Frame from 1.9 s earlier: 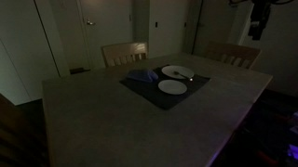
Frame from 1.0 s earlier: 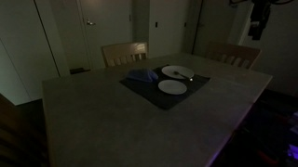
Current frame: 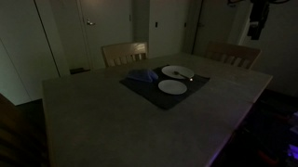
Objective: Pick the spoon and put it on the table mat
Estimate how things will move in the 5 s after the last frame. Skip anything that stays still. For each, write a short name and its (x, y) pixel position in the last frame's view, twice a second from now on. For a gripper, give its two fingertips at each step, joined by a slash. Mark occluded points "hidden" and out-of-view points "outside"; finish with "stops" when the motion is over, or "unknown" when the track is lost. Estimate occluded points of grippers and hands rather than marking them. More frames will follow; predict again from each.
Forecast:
gripper: (254, 39)/(252, 36) (250, 41)/(249, 39) (243, 45)/(242, 44) (232, 52)/(228, 53) (215, 58)/(207, 61) (205, 65)/(195, 68) (202, 67)/(191, 70) (203, 70)/(192, 73) (203, 77)/(191, 79) (199, 80)/(187, 82) (195, 81)/(184, 83)

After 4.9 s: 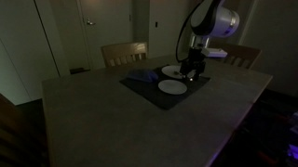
metal spoon: (183, 76) (183, 76) (183, 76) (183, 76) (182, 76) (178, 74) (173, 70) (168, 68) (162, 76) (157, 84) (153, 87)
gripper: (195, 81)/(184, 82) (195, 81)/(184, 83) (196, 81)/(185, 82) (193, 82)/(185, 83) (190, 84)/(188, 84) (190, 83)/(188, 83) (186, 74)/(184, 74) (176, 74)/(174, 75) (169, 80)/(167, 81) (167, 93)/(165, 94) (159, 95)/(157, 96)

